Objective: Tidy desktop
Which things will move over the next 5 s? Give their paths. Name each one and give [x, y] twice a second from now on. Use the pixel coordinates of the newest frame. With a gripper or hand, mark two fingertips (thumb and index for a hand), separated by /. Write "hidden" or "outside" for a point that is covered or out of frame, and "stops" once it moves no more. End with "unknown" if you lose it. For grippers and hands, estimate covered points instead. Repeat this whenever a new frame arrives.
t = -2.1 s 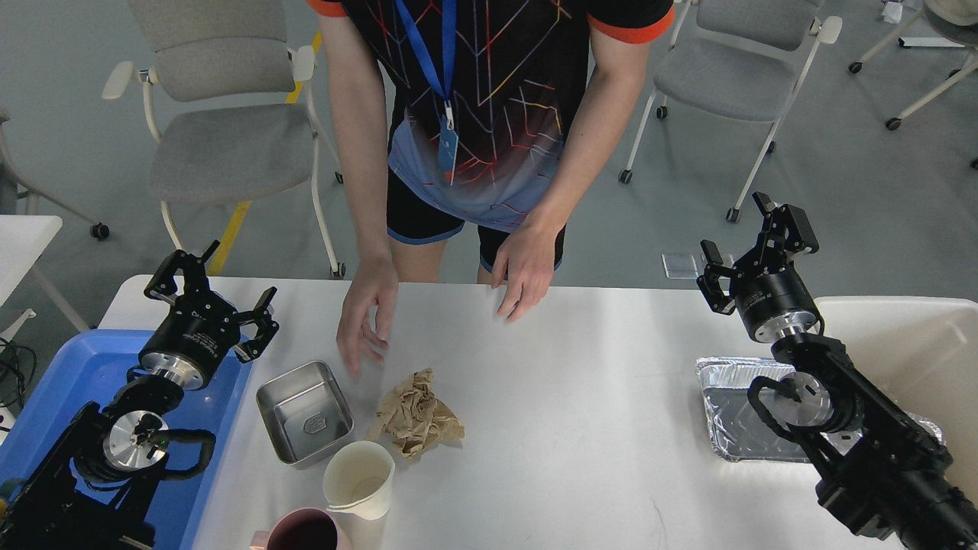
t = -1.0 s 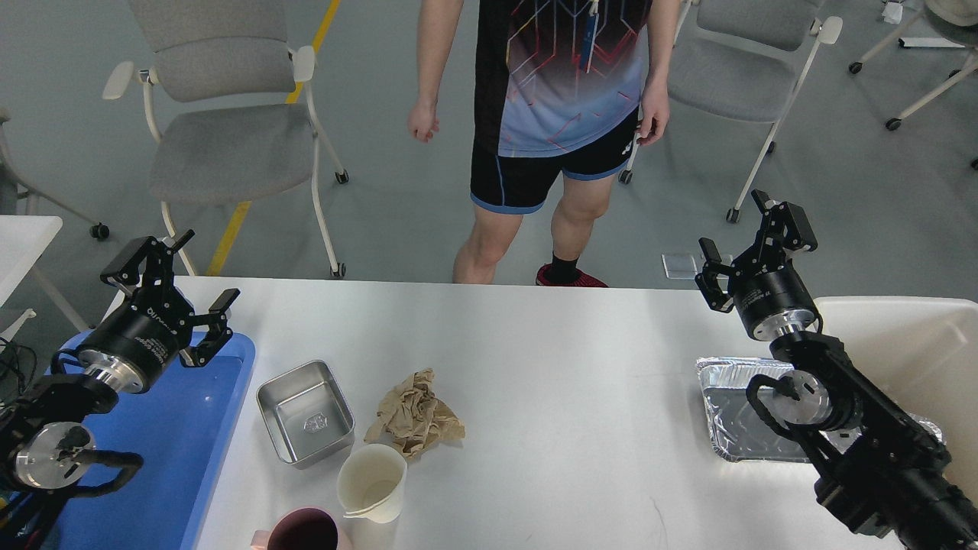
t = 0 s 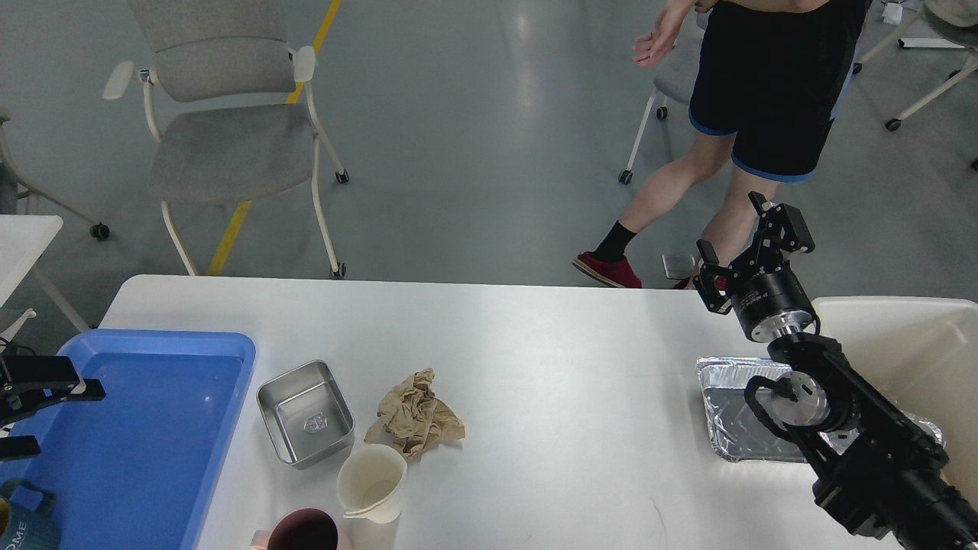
pink mug: [304, 545] [304, 545] [307, 545] [310, 544] [296, 544] [250, 524] [156, 370] [101, 428] [92, 496] [102, 493] [76, 499]
hand on the left: [637, 41]/[639, 63] [760, 55]/[747, 73] [816, 45]/[803, 61] [892, 50]/[879, 67] [935, 38]/[921, 54] [938, 20]/[924, 31] [973, 23]/[964, 31] outside outside outside outside
robot's left gripper: [105, 394]/[44, 445] [221, 508]/[164, 547] [304, 548]/outside outside outside [202, 507]/[202, 507] [139, 341]/[139, 341] [34, 465]/[32, 466] [72, 522]/[53, 537] [96, 505]/outside [120, 298]/[84, 352]

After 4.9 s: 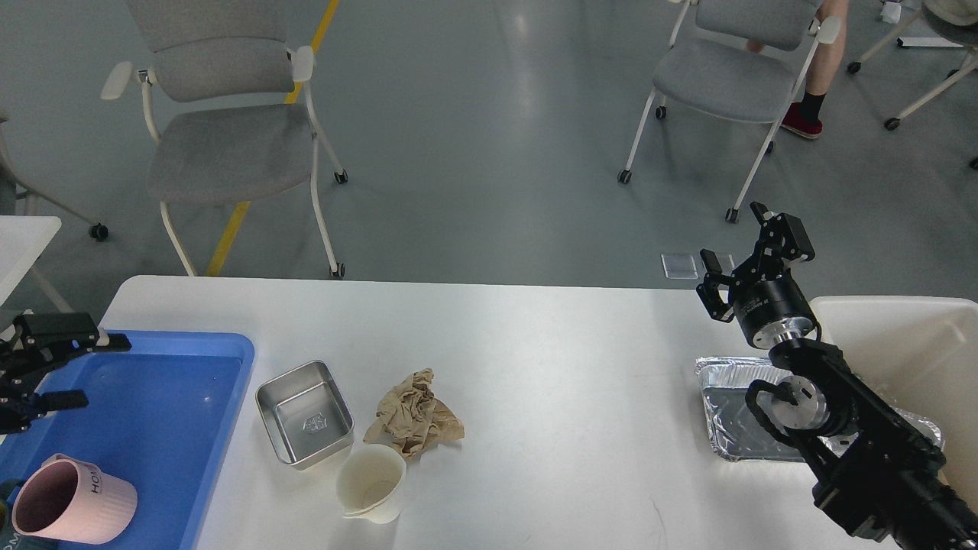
square steel container: [304, 412] [304, 412] [304, 412] [304, 412] [304, 412] [308, 411] [316, 408] [309, 399] [248, 331] [186, 264] [138, 264]
robot's left gripper: [130, 345]/[88, 397] outside outside [230, 310]/[188, 351] [274, 375]/[225, 405] [294, 400]/[251, 426] [303, 413]/[280, 426] [292, 428]/[290, 429] [279, 405]/[279, 405] [137, 265]/[136, 265] [82, 262]/[80, 263]

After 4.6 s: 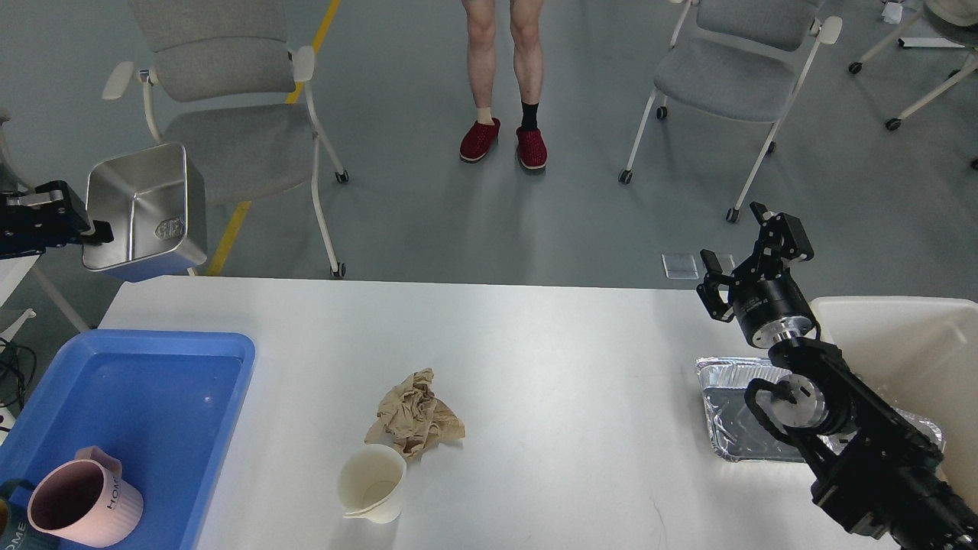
square steel container: [144, 211] [136, 285] [128, 358] [145, 391] [151, 399] stops
aluminium foil tray: [781, 409] [781, 409] [781, 409] [781, 409] [781, 409] [781, 409] [781, 409] [781, 409] [781, 409] [779, 409] [762, 404]
robot's left gripper: [109, 232]/[108, 232] [71, 290]/[69, 291] [100, 392]/[94, 396] [115, 380]/[69, 426] [234, 179]/[233, 237] [233, 201]/[283, 245] [262, 264]/[310, 302] [261, 284]/[308, 323] [273, 294]/[318, 333] [270, 303]/[314, 342] [268, 305]/[312, 344]
robot's right gripper: [751, 199]/[706, 243] [751, 202]/[707, 245] [751, 204]/[707, 247] [751, 205]/[706, 249] [747, 203]/[703, 246] [743, 204]/[703, 250] [761, 223]/[765, 278] [829, 301]/[865, 353] [876, 380]/[932, 422] [841, 389]/[890, 428] [783, 388]/[824, 425]

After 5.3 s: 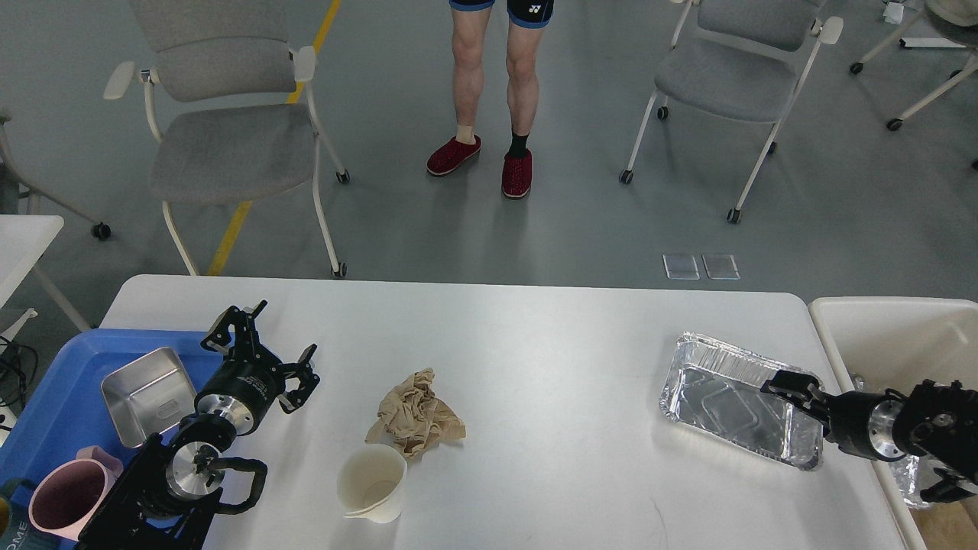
aluminium foil tray: [744, 400] [711, 389] [668, 318] [624, 277] [590, 280] [582, 290] [585, 298] [588, 299] stops
robot's left gripper: [268, 305]/[312, 345] [266, 306]/[310, 345] [262, 306]/[306, 345] [263, 308]/[306, 348] [330, 330]/[351, 381] [266, 361]/[238, 413] [189, 391]/[136, 433] [319, 424]/[271, 442] [350, 449]/[302, 468] [369, 477]/[326, 491] [343, 481]/[343, 481]
robot's right gripper: [765, 398]/[778, 409] [760, 414]/[760, 414] [712, 360]/[712, 360] [671, 277]/[671, 277] [633, 288]/[633, 288] [635, 300]/[635, 300] [636, 309]/[636, 309] [640, 309]/[640, 309] [646, 315]/[646, 315] stops

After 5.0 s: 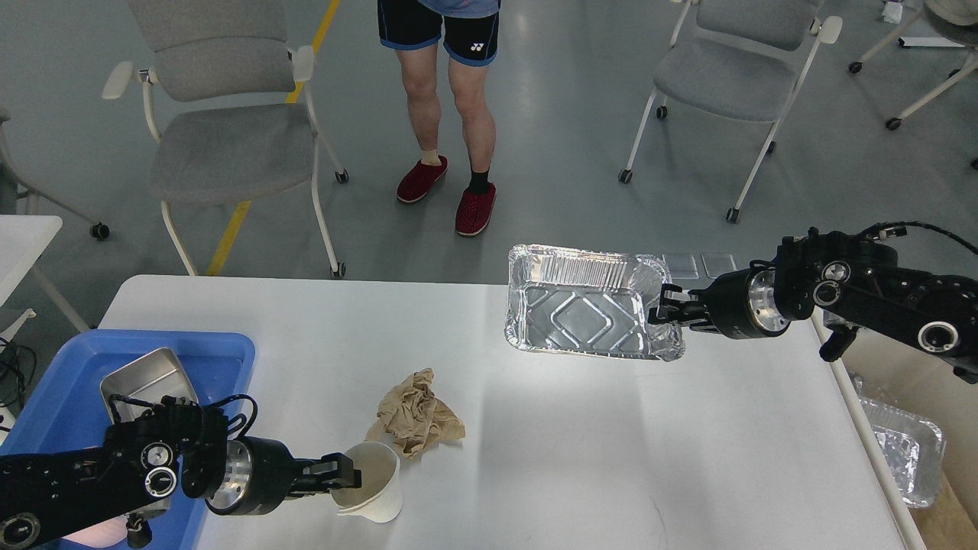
white paper cup: [368, 481] [318, 454] [226, 284] [349, 195] [507, 235] [579, 276] [610, 296] [602, 307] stops
aluminium foil tray: [594, 302] [593, 307] [591, 307] [586, 307] [582, 307] [583, 307] [581, 309] [570, 314] stops
robot's left gripper: [346, 481]/[346, 481] [286, 441]/[286, 441] [173, 243]/[173, 243] [335, 186]/[335, 186] [525, 251]/[524, 252] [571, 253]/[520, 277] [529, 214]/[474, 230] [323, 287]/[265, 291] [223, 288]/[164, 300] [363, 340]/[315, 361] [399, 392]/[351, 414]
robot's right gripper: [646, 314]/[646, 314] [644, 320]/[644, 320] [642, 320]/[642, 320] [637, 320]/[637, 320] [634, 316]/[634, 316] [634, 317]/[634, 317] [633, 321]/[633, 321] [623, 325]/[623, 325] [622, 327]/[622, 327] [621, 327]/[621, 327] [622, 336]/[622, 336]

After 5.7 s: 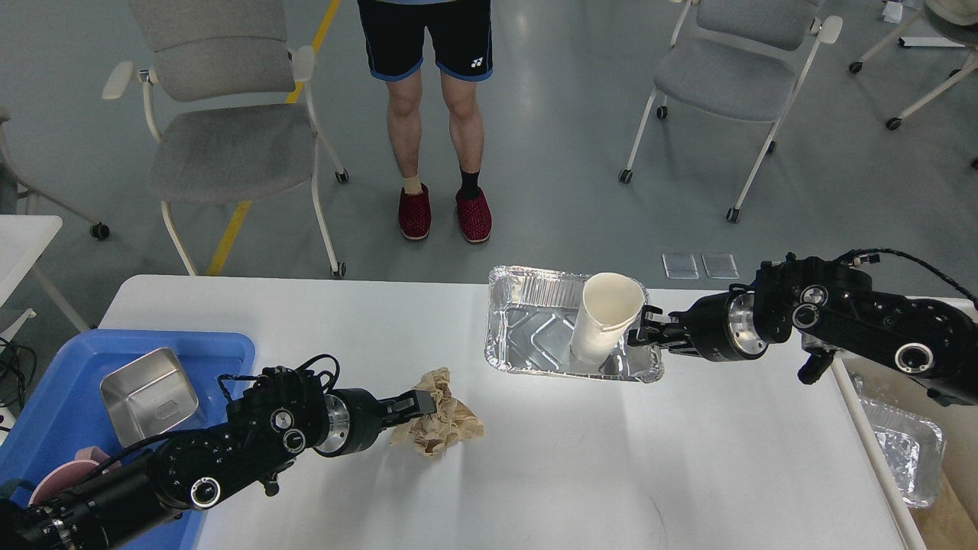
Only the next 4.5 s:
white paper cup: [607, 318] [606, 318] [601, 317] [602, 317] [602, 315] [604, 315] [604, 315] [608, 315] [625, 306] [802, 304]
crumpled brown paper: [437, 416] [424, 398] [289, 271] [265, 182] [436, 243] [553, 292] [546, 310] [549, 311] [565, 300] [746, 287]
aluminium foil tray: [573, 324] [573, 324] [569, 323] [570, 325] [569, 324] [570, 322] [569, 322] [572, 322] [588, 313] [761, 304]
robot's left gripper: [425, 406]/[413, 411] [397, 387]/[397, 387] [247, 242]/[247, 242] [239, 169]/[238, 169] [473, 239]/[471, 240] [552, 275]/[509, 291] [531, 232]/[494, 270] [322, 160]/[362, 215] [223, 223]/[281, 256] [232, 248]/[287, 281]
robot's right gripper: [625, 336]/[625, 336] [626, 336]/[626, 336] [621, 336]/[621, 336] [621, 337]/[621, 337] [624, 333]/[624, 333] [622, 332]/[622, 332] [620, 333]/[620, 333] [626, 335]/[626, 335] [640, 326]/[640, 326] [853, 349]/[853, 349]

